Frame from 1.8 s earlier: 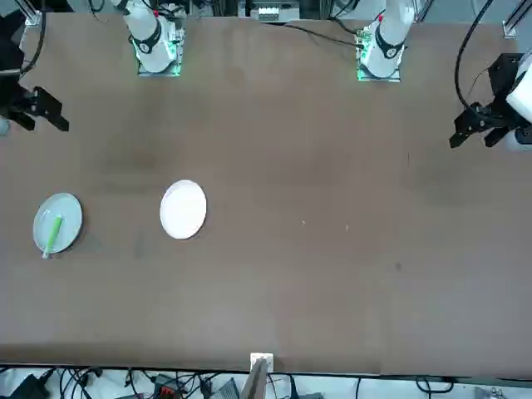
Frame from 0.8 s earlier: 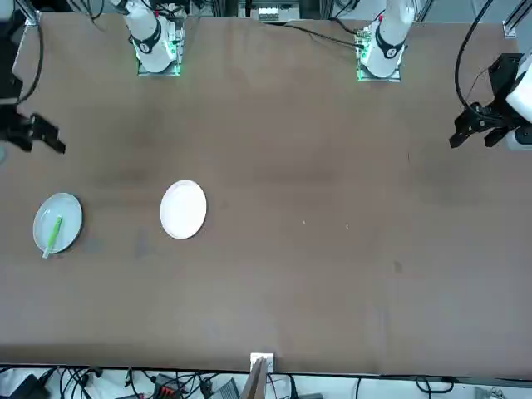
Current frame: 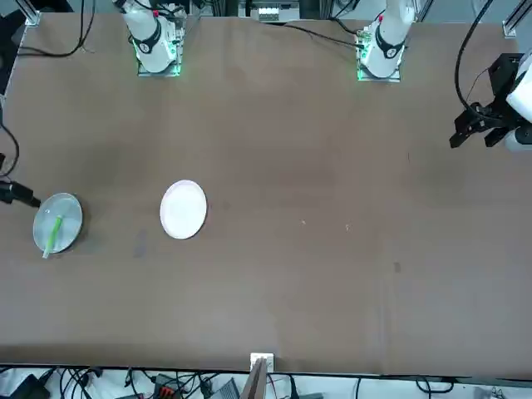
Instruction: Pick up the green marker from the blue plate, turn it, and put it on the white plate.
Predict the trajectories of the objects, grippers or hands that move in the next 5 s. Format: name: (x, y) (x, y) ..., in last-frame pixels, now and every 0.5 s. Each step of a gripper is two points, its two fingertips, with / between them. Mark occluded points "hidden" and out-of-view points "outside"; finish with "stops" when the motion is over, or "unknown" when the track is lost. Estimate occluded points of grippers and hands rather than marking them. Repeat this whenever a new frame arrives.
green marker: (52, 237) (52, 237) (52, 237) (52, 237) (52, 237) (52, 237) (48, 237) (34, 228) (52, 222) (95, 221) (132, 222)
left gripper: (37, 208)/(40, 202) (43, 222)/(47, 217) (48, 229)/(51, 224) (53, 234)/(56, 228) (59, 239)/(62, 232) (60, 241)/(62, 236) (54, 241)/(56, 236) (40, 234)/(42, 228) (57, 229)/(60, 224) (99, 230)/(102, 225) (133, 232)/(137, 227)

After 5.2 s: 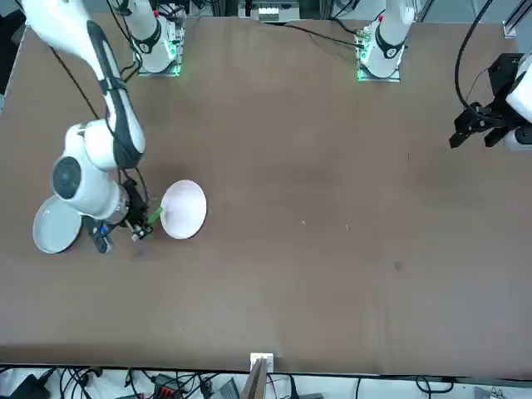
green marker: (147, 224) (167, 224) (176, 222) (182, 217) (184, 210) stops
left gripper: (145, 234)/(151, 229) (165, 234)/(170, 229) (173, 230)/(176, 225) (179, 224)/(180, 218) (182, 218)/(183, 211) (179, 220)/(180, 211) (163, 229)/(168, 222) (140, 233)/(148, 227) (103, 217)/(111, 210) (81, 185)/(85, 179) (66, 151)/(70, 144)

